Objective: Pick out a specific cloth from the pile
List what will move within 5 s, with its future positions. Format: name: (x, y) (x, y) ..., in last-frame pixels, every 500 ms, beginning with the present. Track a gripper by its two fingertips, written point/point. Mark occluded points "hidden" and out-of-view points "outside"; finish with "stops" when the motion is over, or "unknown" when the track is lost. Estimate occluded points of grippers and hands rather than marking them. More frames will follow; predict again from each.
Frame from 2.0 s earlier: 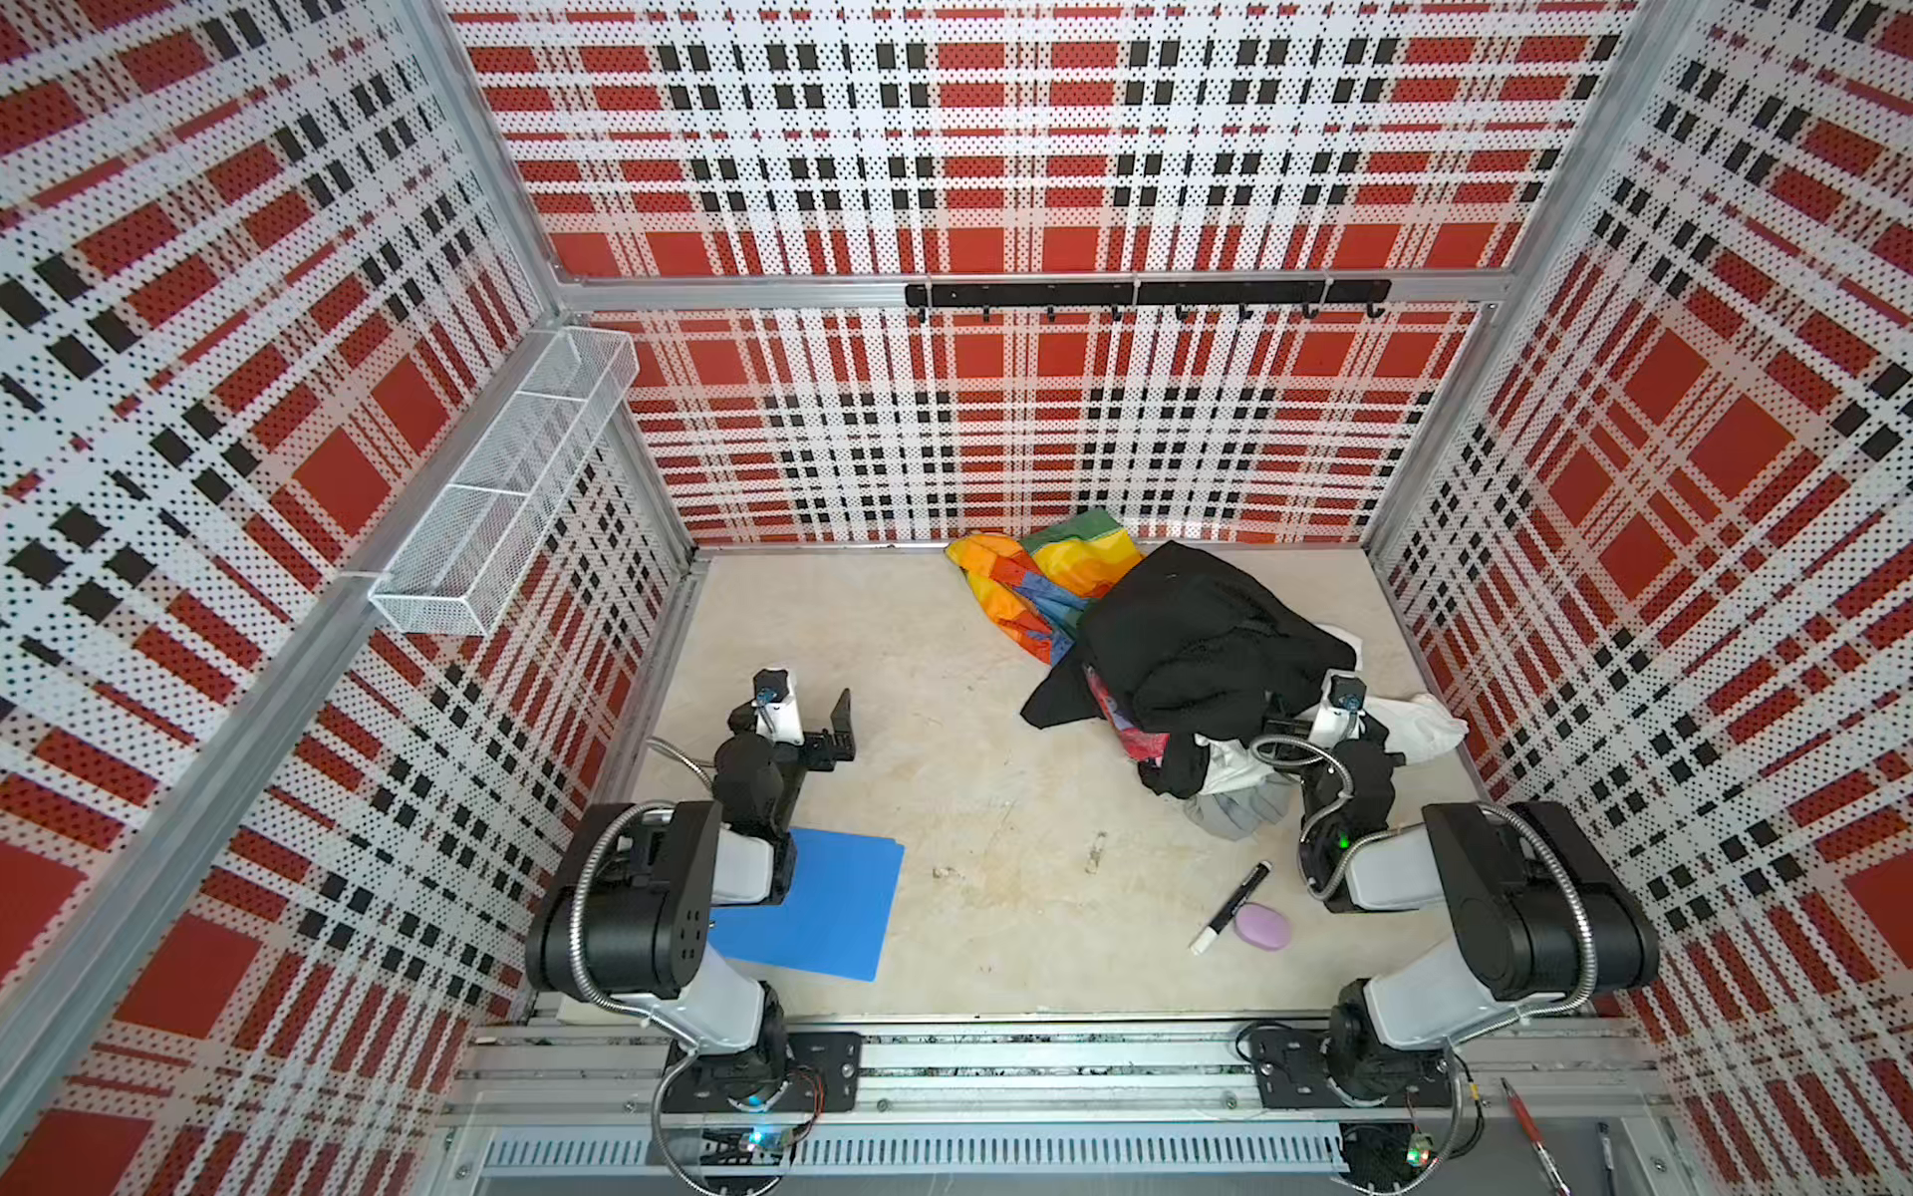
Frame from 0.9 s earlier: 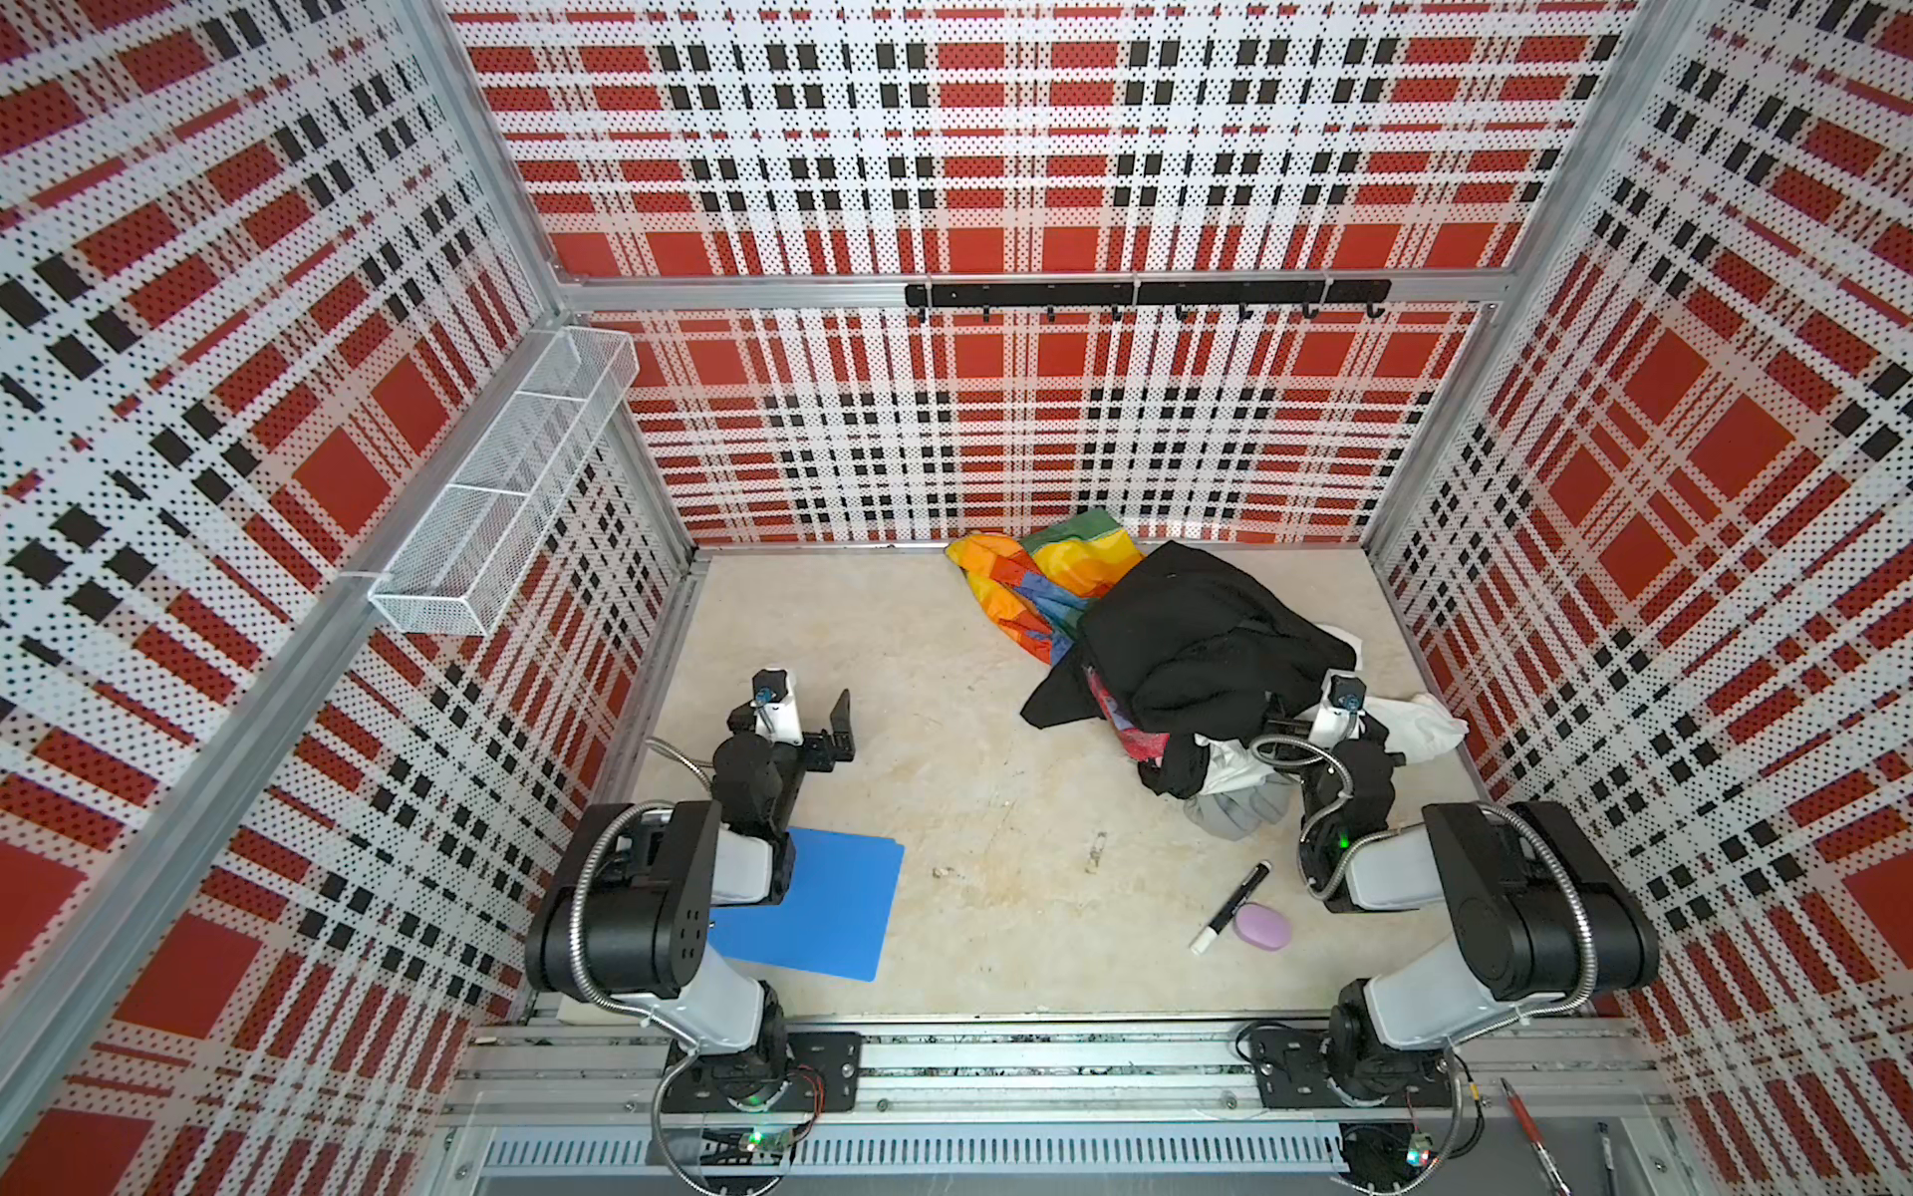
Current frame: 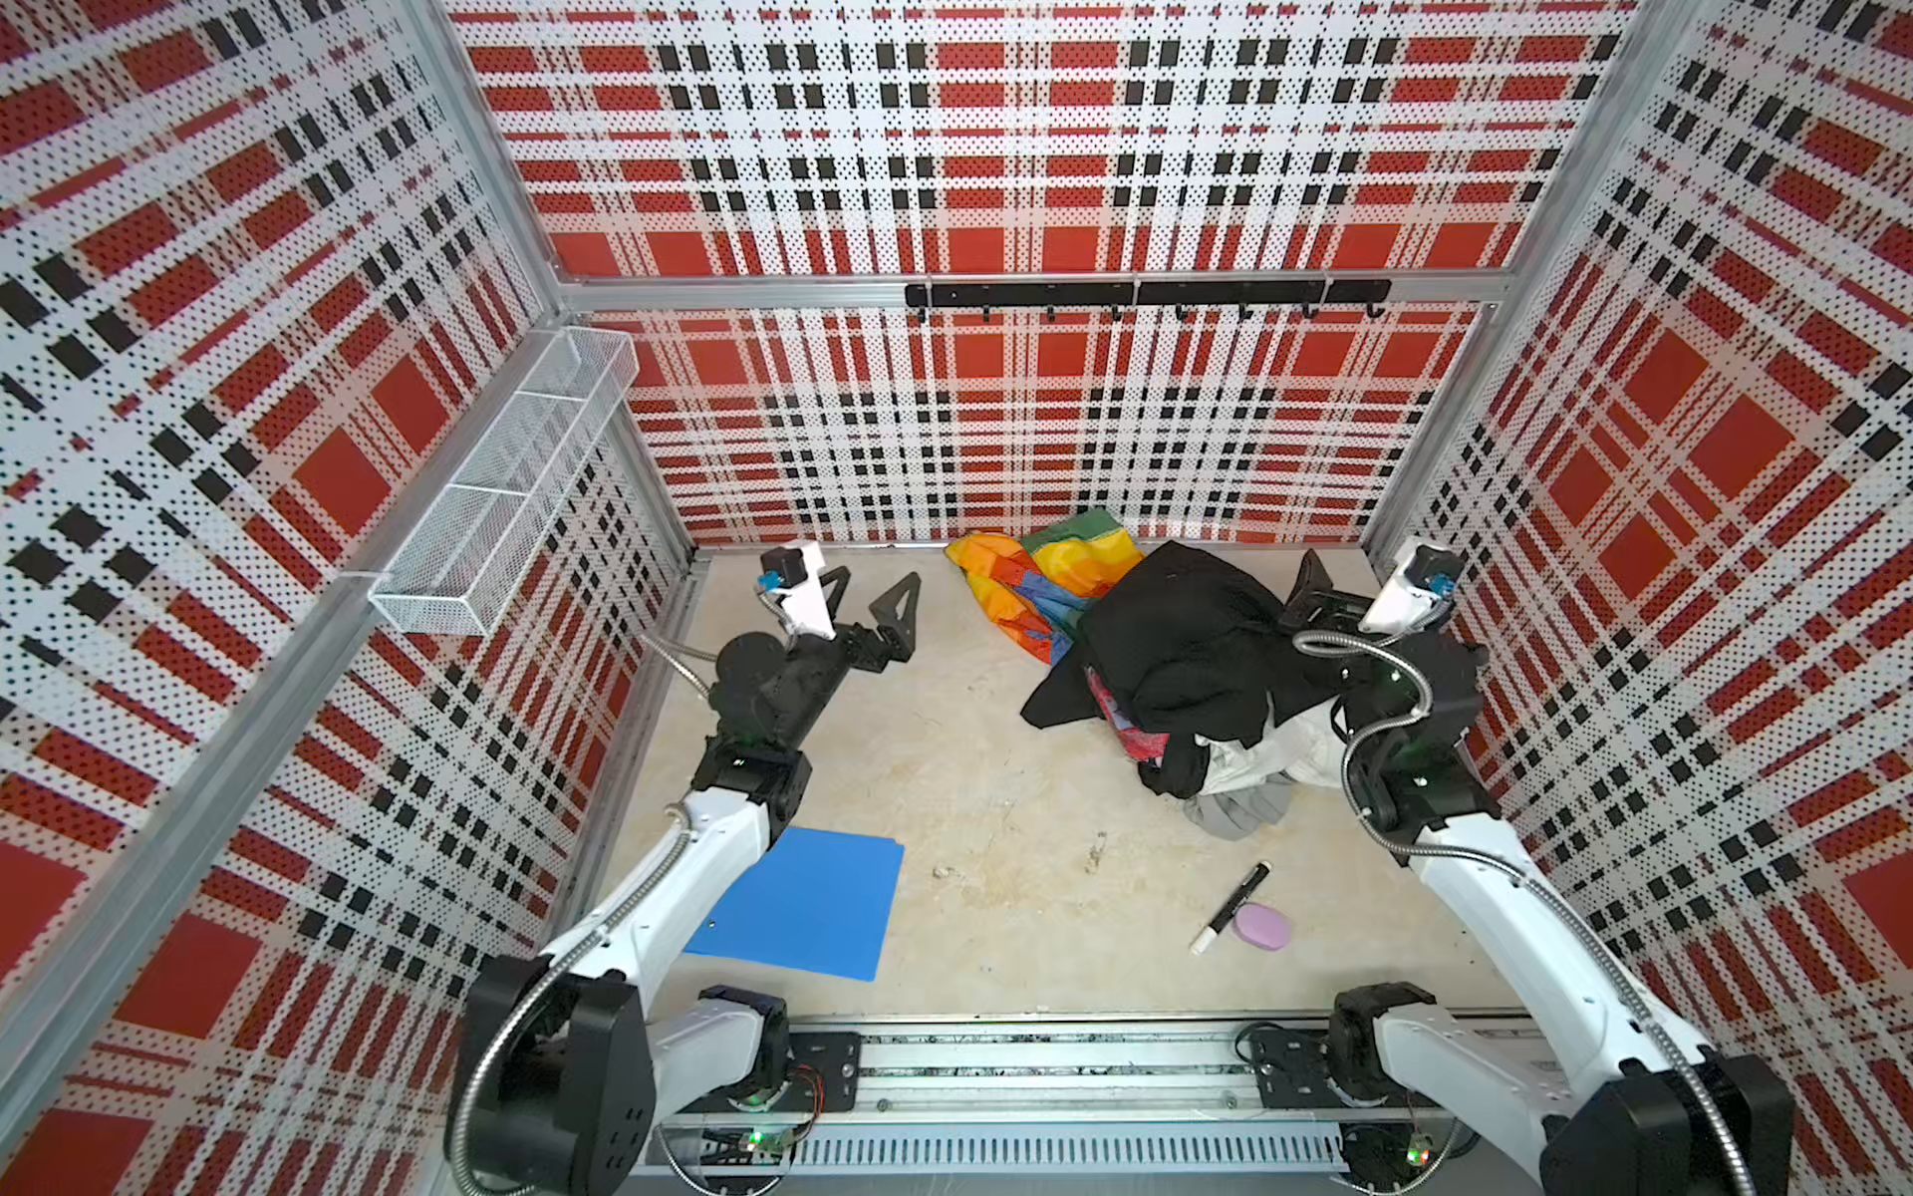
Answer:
grey cloth: (1229, 783) (1229, 783) (1229, 783) (1229, 783) (1232, 777) (1214, 755) stops
black cloth: (1193, 652) (1193, 652) (1193, 652) (1193, 652) (1199, 643) (1189, 591) (1220, 576) (1226, 618) (1242, 616) stops
pink patterned cloth: (1130, 721) (1130, 721) (1130, 721) (1130, 721) (1142, 706) (1142, 599) (1217, 570) (1255, 652) (1256, 652) (1258, 652) (1257, 625)
left gripper: (915, 574)/(846, 568) (1007, 568)/(980, 556) (973, 568)/(959, 556) (966, 576)/(959, 566) (971, 586)/(965, 577) (986, 596)/(980, 585) (991, 598)/(985, 587) (998, 599)/(992, 590) stops
right gripper: (1309, 550)/(1375, 562) (1232, 604)/(1267, 592) (1129, 702)/(1159, 684) (1112, 712)/(1132, 702) (1130, 685)/(1142, 679) (1157, 530)/(1169, 524) (1249, 512)/(1261, 506) (1260, 626)/(1277, 618) (1213, 651)/(1248, 633) (1179, 690)/(1211, 674) (1184, 672)/(1203, 660)

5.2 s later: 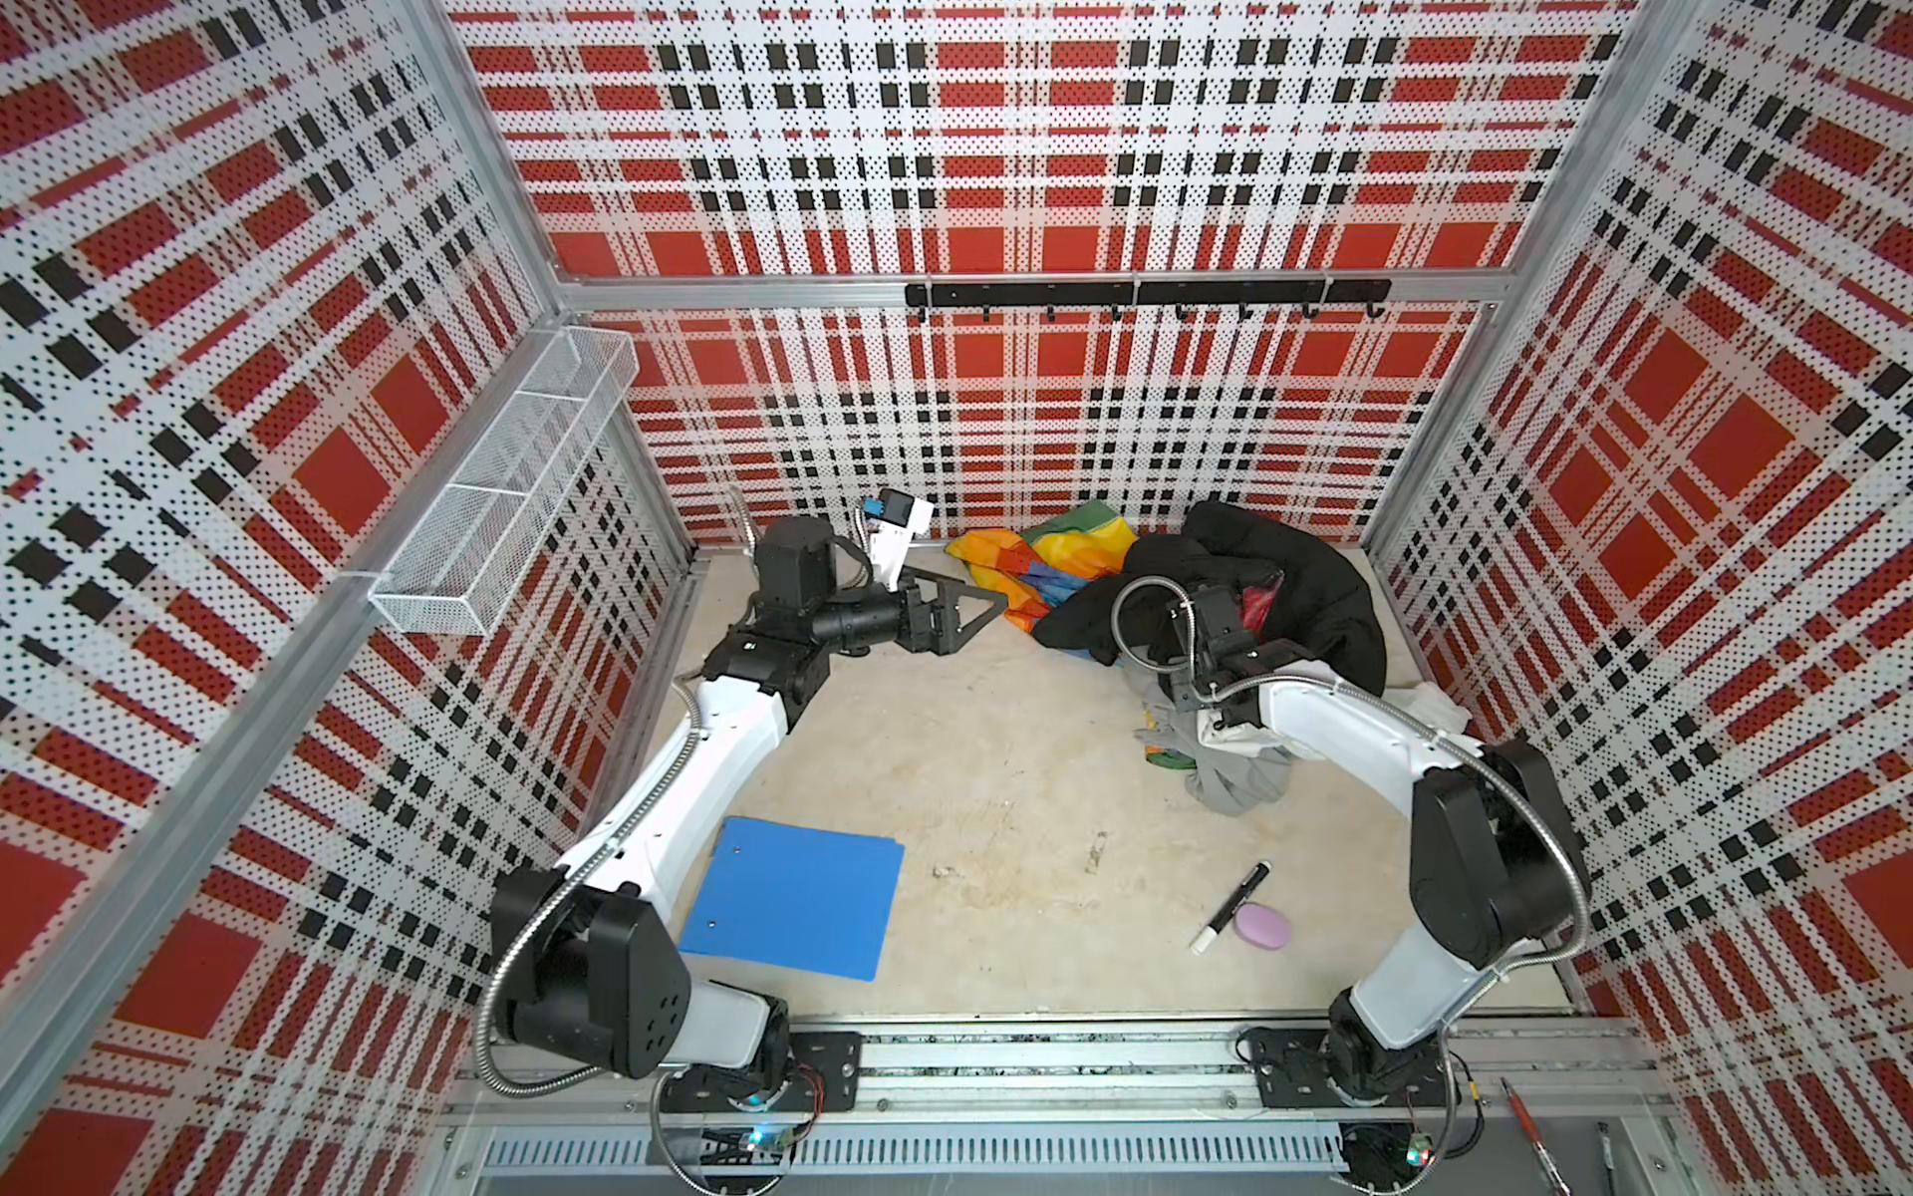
grey cloth: (1211, 742) (1183, 730) (1157, 724) (1136, 721) stops
white cloth: (1303, 715) (1274, 712) (1244, 712) stops
pink patterned cloth: (1255, 607) hidden hidden hidden hidden (1303, 634) (1303, 634) (1303, 634) (1303, 634) (1303, 634) hidden
right gripper: (1196, 649)/(1207, 640) (1202, 653)/(1214, 641) (1207, 678)/(1219, 664) (1165, 675)/(1184, 656) (1125, 658)/(1151, 638) (1100, 642)/(1130, 623) (1092, 631)/(1122, 616) (1087, 630)/(1113, 616) (1098, 621)/(1110, 612) (1113, 605)/(1125, 596) (1123, 592)/(1139, 583)

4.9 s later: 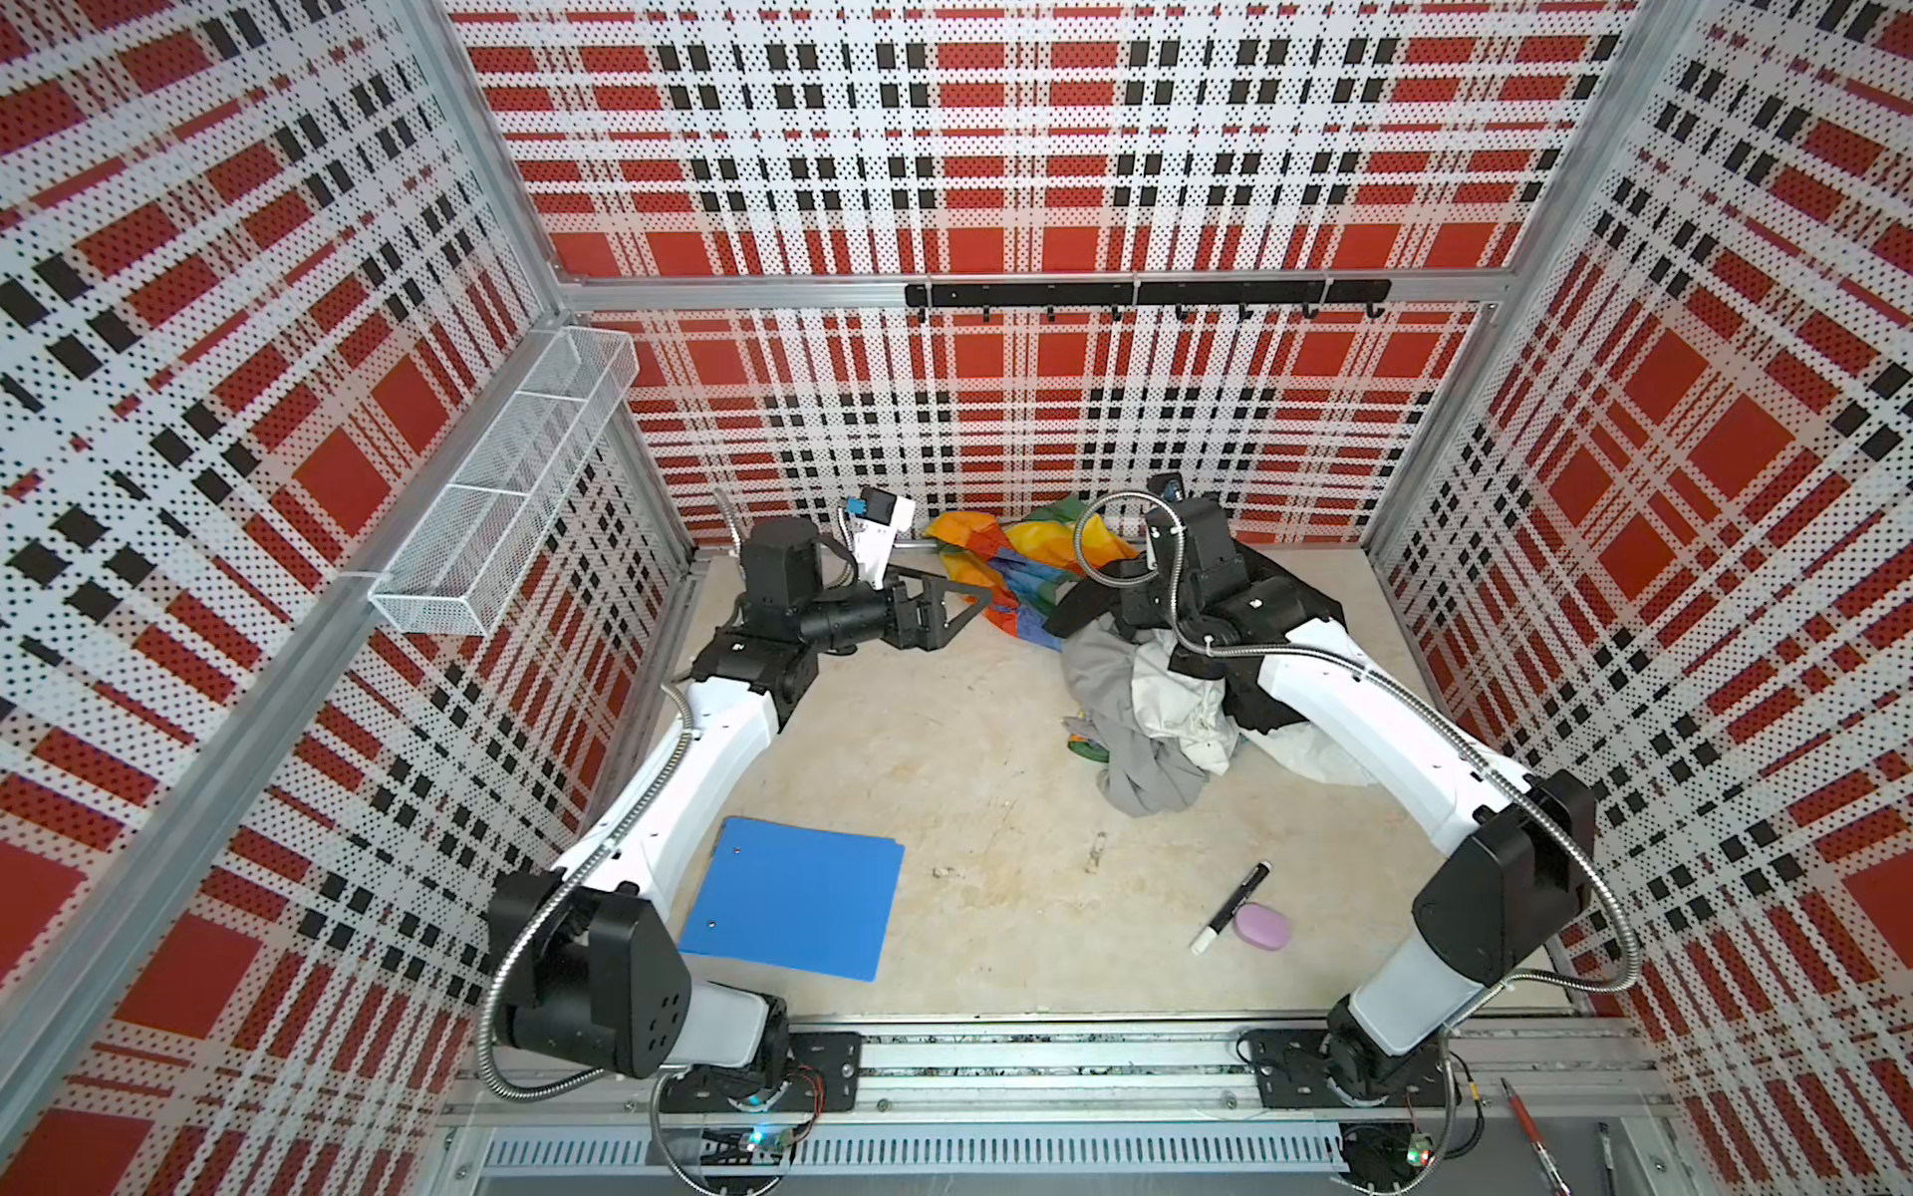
grey cloth: (1136, 721) (1136, 721) (1136, 721) (1136, 721) (1135, 717) (1133, 712) (1130, 667) (1148, 614) (1189, 561) (1241, 551) (1151, 548)
right gripper: (1118, 598)/(1130, 589) (1132, 584)/(1157, 572) (1109, 616)/(1138, 598) (1107, 638)/(1135, 621) (1111, 633)/(1129, 622) (1115, 619)/(1127, 610) (1147, 524)/(1157, 515) (1213, 384)/(1223, 376) (1324, 190)/(1337, 185) (1421, 24)/(1435, 21) (1214, 112)/(1226, 108)

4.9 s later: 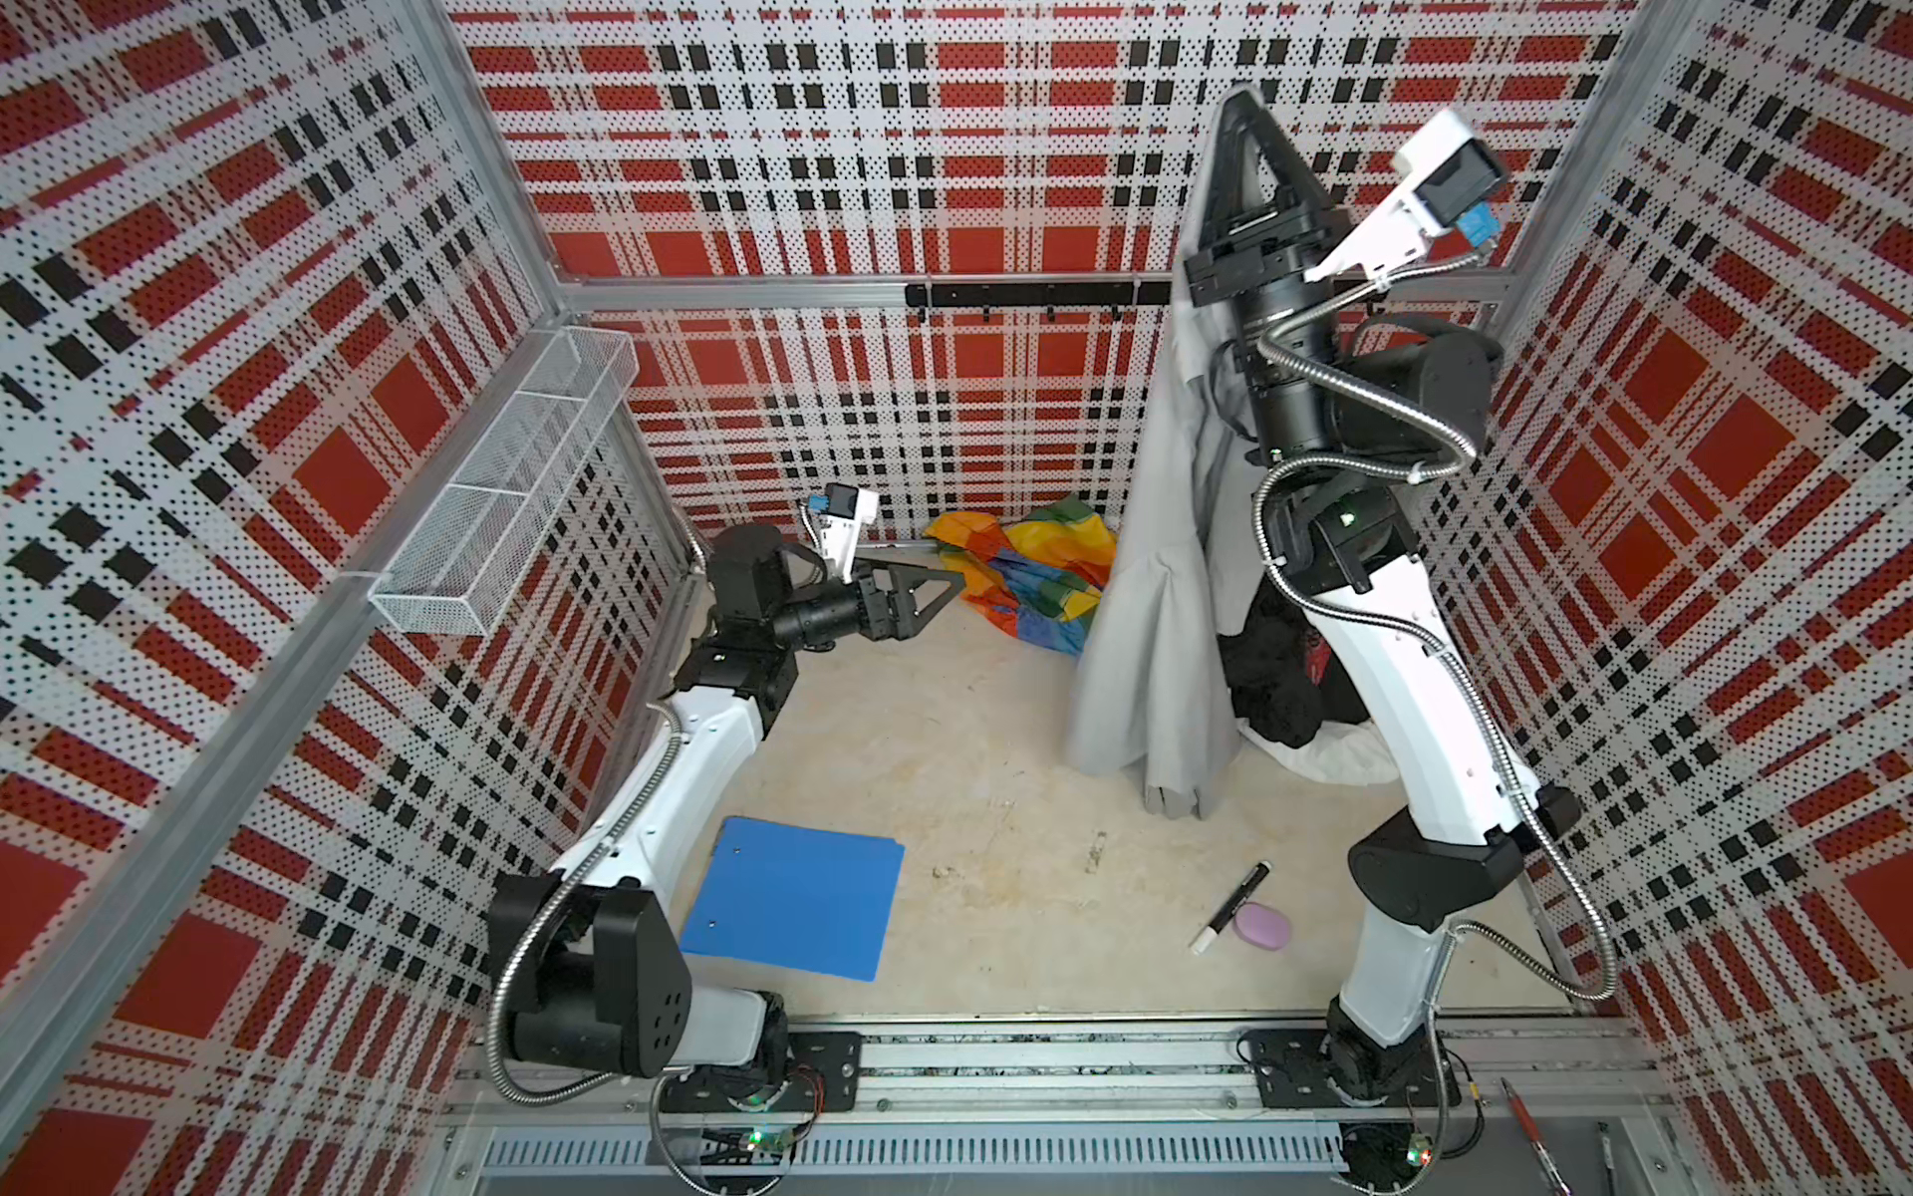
grey cloth: (1172, 541) (1070, 574) (1077, 597) (1063, 615) (977, 622) (878, 585) (738, 508) (789, 533) (863, 604) (813, 670) (831, 685)
left gripper: (965, 583)/(956, 574) (1025, 610)/(1006, 592) (1037, 600)/(1031, 591) (985, 552)/(978, 543) (891, 438)/(882, 429) (745, 293)/(734, 284) (622, 180)/(608, 171) (712, 245)/(699, 236) (773, 406)/(764, 397) (786, 538)/(777, 529) (804, 595)/(795, 589)
right gripper: (1234, 96)/(1247, 93) (1130, 175)/(1142, 170) (1113, 263)/(1135, 260) (1125, 389)/(1165, 391) (1149, 568)/(1199, 577) (1169, 638)/(1213, 645) (1183, 672)/(1228, 678) (1187, 686)/(1233, 691) (1185, 700)/(1233, 700) (1172, 700)/(1220, 706) (1172, 703)/(1220, 709)

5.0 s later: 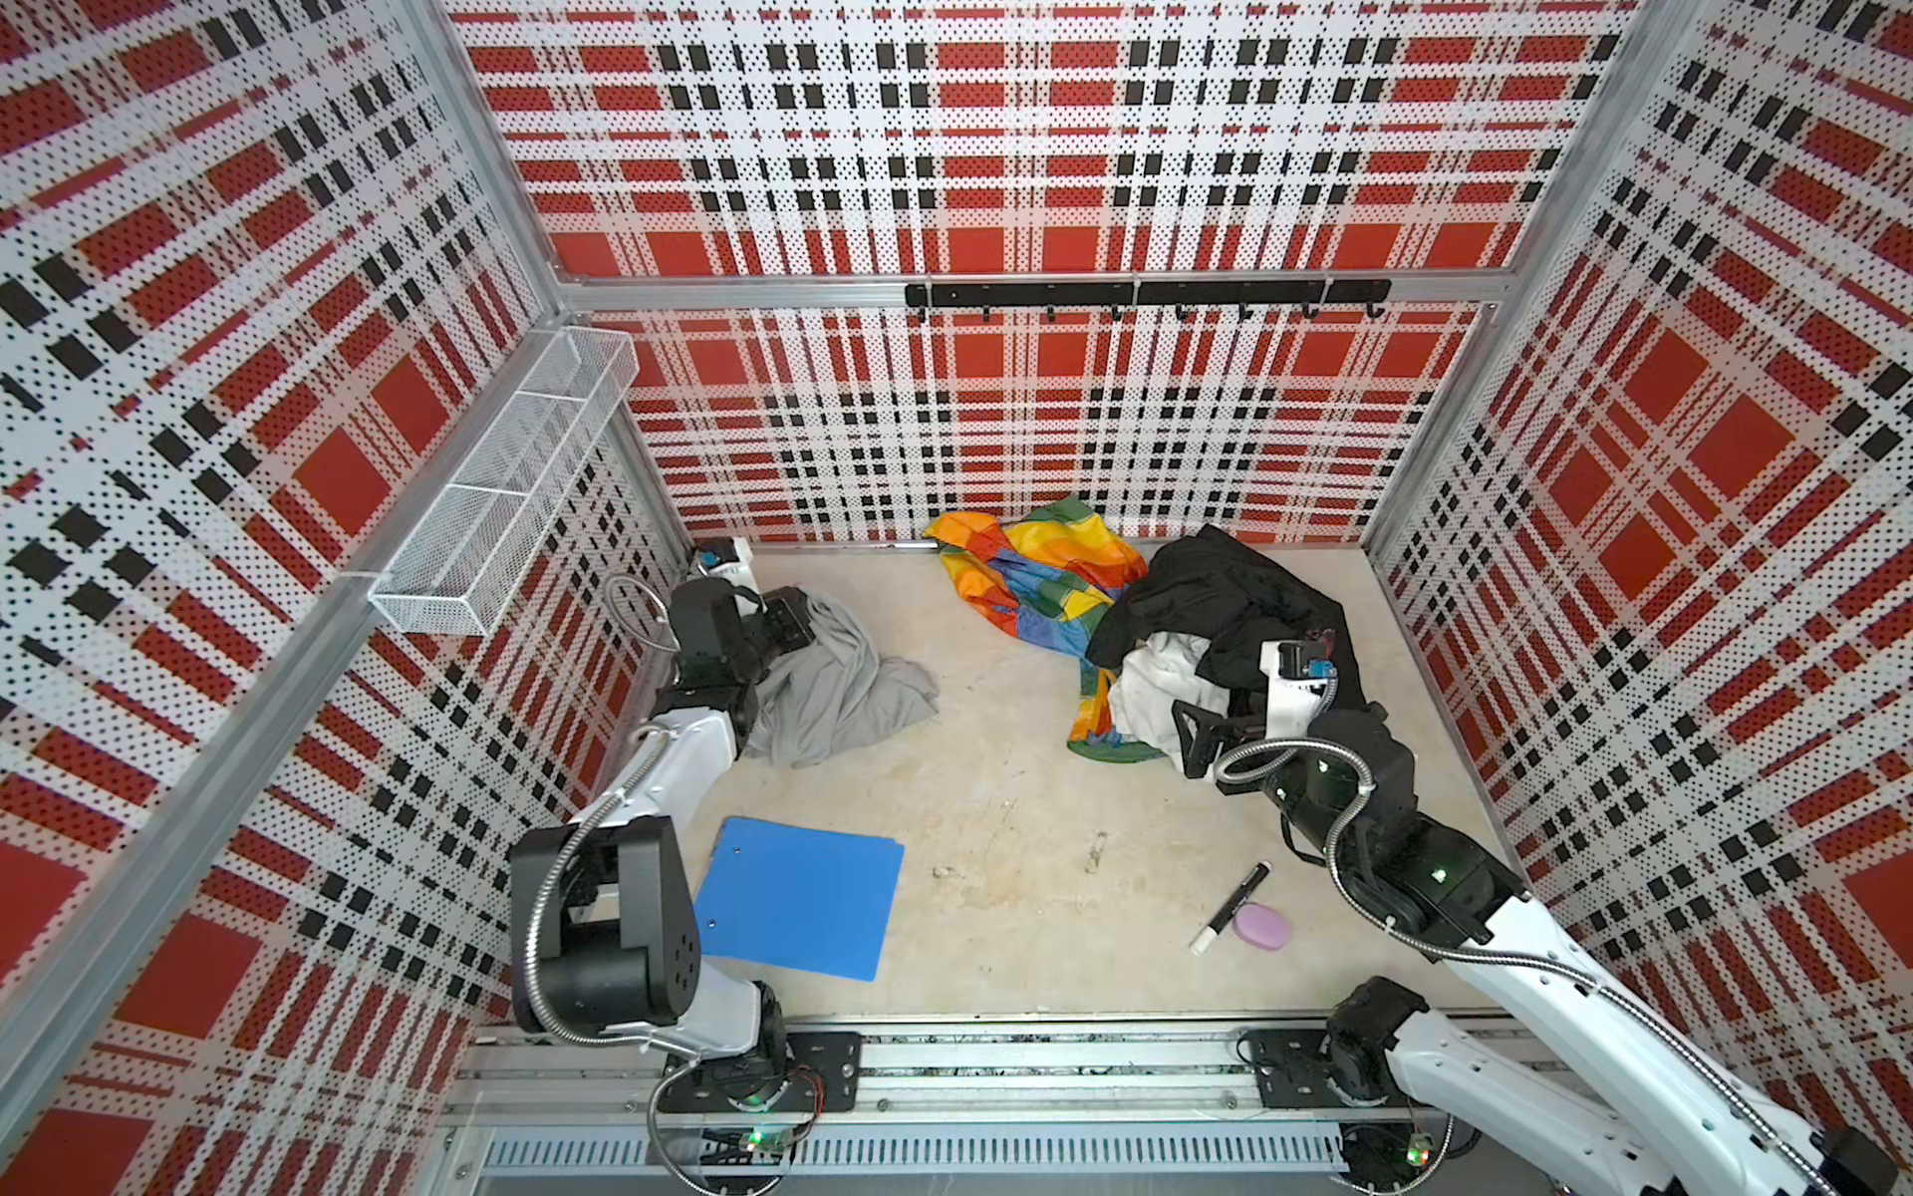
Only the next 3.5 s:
left gripper: (804, 595)/(795, 589) (840, 637)/(809, 637) (837, 687)/(790, 701) (806, 707)/(761, 711) (819, 697)/(768, 691) stops
right gripper: (1172, 703)/(1220, 709) (1177, 714)/(1225, 720) (1225, 720)/(1273, 718) (1240, 718)/(1287, 709) (1255, 733)/(1309, 721) (1276, 712)/(1333, 697) (1258, 709)/(1312, 697) (1267, 697)/(1321, 688)

